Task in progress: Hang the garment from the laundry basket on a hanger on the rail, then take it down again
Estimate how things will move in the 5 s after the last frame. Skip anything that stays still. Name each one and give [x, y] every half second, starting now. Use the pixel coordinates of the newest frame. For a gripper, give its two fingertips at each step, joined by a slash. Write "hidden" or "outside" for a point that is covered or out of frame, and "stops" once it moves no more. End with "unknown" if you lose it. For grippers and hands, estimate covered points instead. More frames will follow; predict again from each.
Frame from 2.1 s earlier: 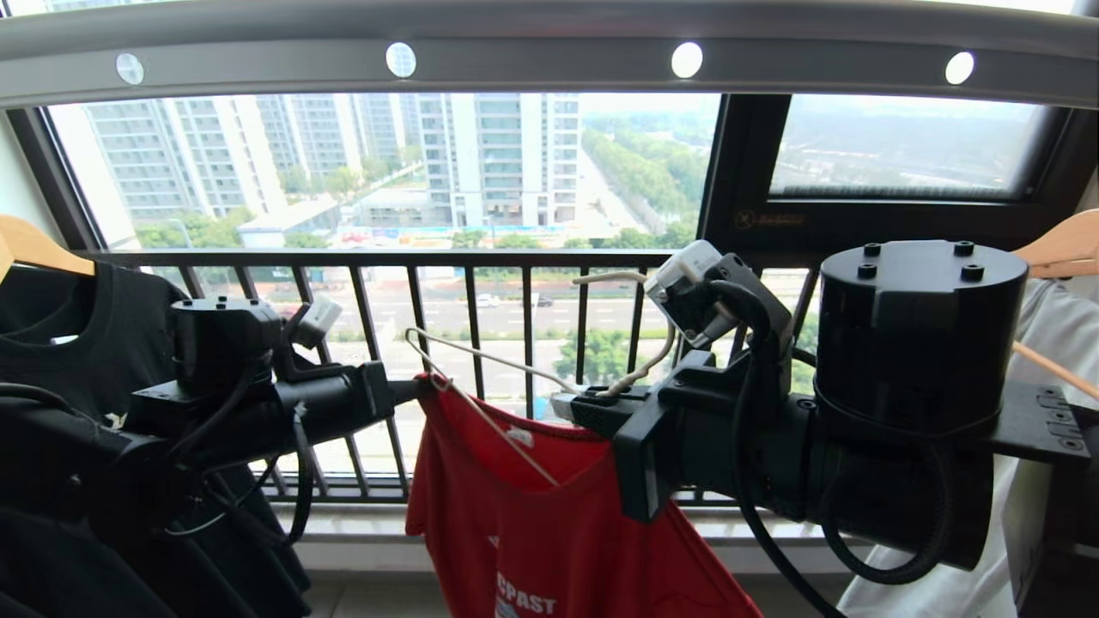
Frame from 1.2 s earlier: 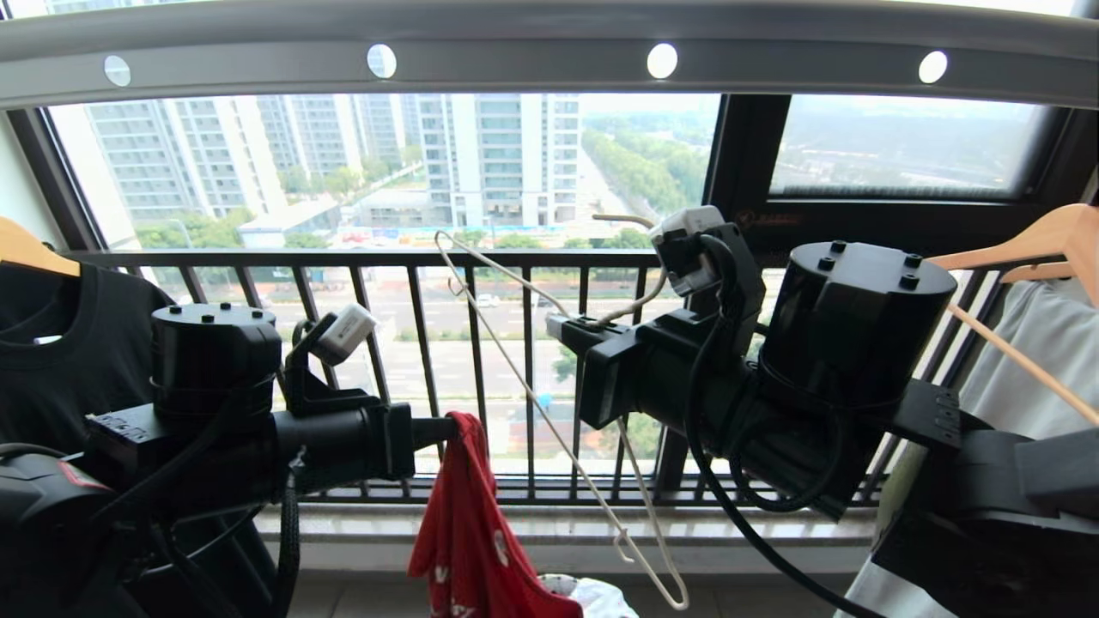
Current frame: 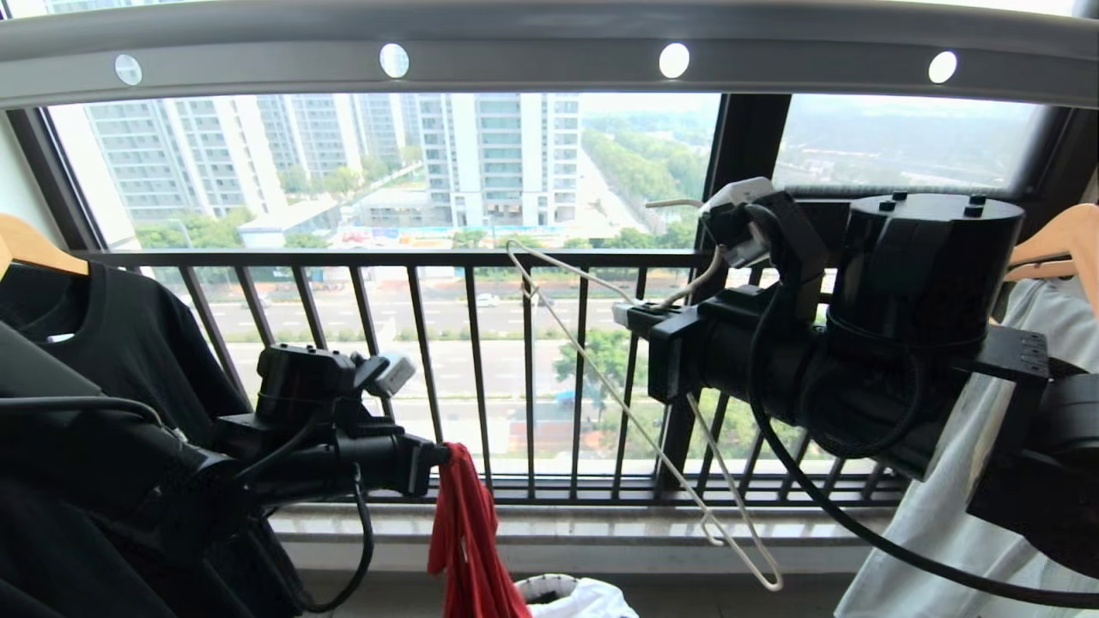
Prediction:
red T-shirt: [470, 549] [469, 553] [501, 553] [499, 569] [507, 611] stops
beige wire hanger: [642, 367] [666, 369] [682, 362] [683, 360] [682, 360] [679, 353] [676, 345] [697, 339] [734, 334] [733, 303] [708, 258]
robot's left gripper: [457, 449]/[459, 449] [475, 460]/[477, 461] [489, 456]/[491, 457] [492, 481]/[495, 485] [473, 481]/[503, 508] [433, 473]/[480, 515] [405, 375]/[470, 424] [320, 353]/[394, 412] [234, 316]/[262, 341] [173, 288]/[174, 290] [151, 288]/[152, 290]
robot's right gripper: [620, 310]/[624, 308] [637, 314]/[641, 312] [650, 307]/[654, 305] [652, 305]/[657, 303] [651, 306]/[655, 304] [645, 318]/[650, 316] [649, 315]/[653, 312] [658, 289]/[663, 287] [696, 279]/[701, 276] [689, 228]/[694, 226] [655, 189]/[661, 187]

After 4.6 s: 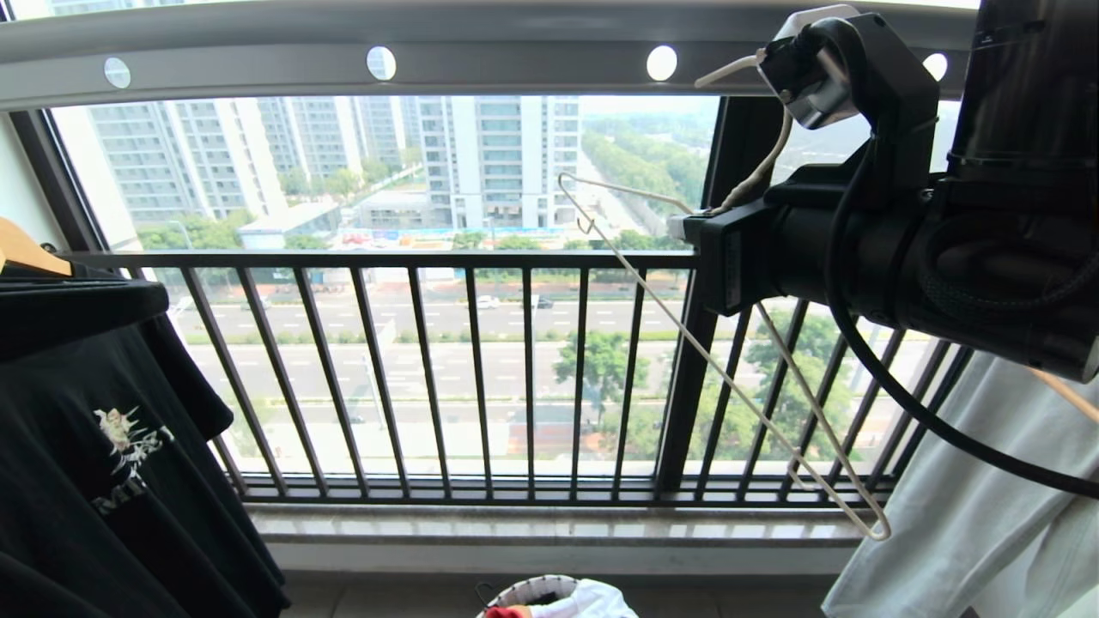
beige wire hanger: [730, 295] [702, 249] [706, 244] [712, 243] [719, 242] [726, 242] [725, 249] [699, 275] [692, 284] stops
robot's left gripper: [163, 286]/[164, 287] [148, 288]/[149, 289] [133, 284]/[134, 286] [124, 282]/[124, 283] [107, 275]/[107, 277] [83, 269]/[83, 271] [83, 272]/[83, 274] [77, 273]/[77, 275] [79, 273]/[79, 275] [155, 328]/[155, 331] [275, 493]/[276, 498]
robot's right gripper: [680, 220]/[685, 218] [656, 181]/[662, 179] [657, 187]/[662, 185] [663, 173]/[667, 172] [669, 187]/[674, 184] [668, 183]/[672, 181] [667, 182]/[672, 179] [649, 188]/[665, 176] [627, 228]/[685, 184] [689, 304]/[773, 230] [1003, 335]/[1061, 276]

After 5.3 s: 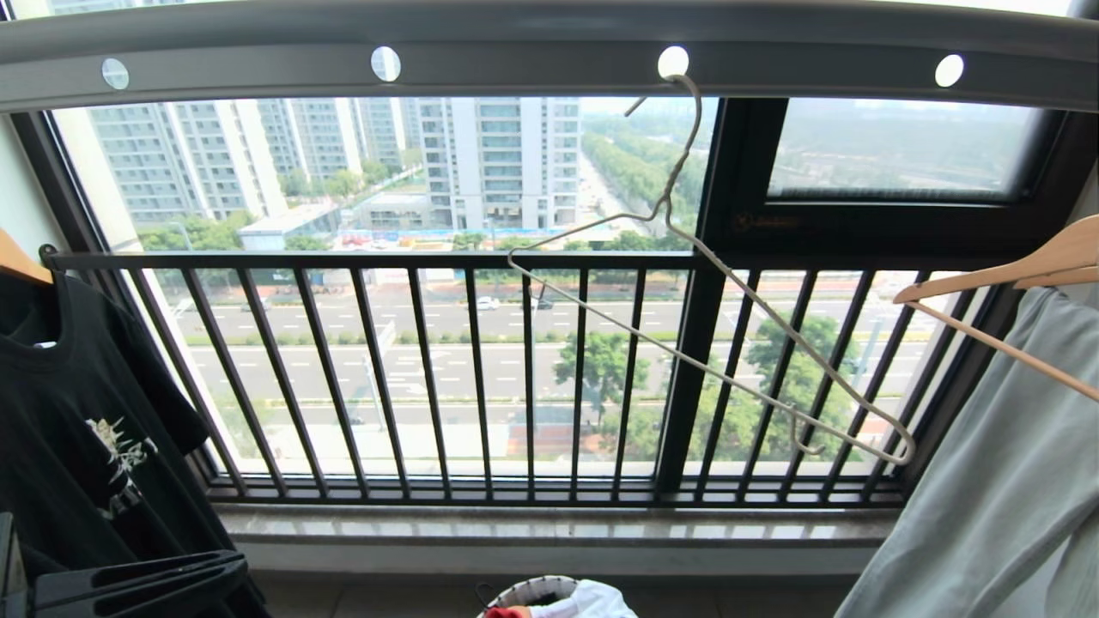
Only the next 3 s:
beige wire hanger: [694, 285] [670, 275] [675, 273] [680, 275] [683, 282] [687, 290] [690, 297]
robot's left gripper: [241, 558]/[243, 562] [32, 575]/[36, 576] outside outside outside outside outside

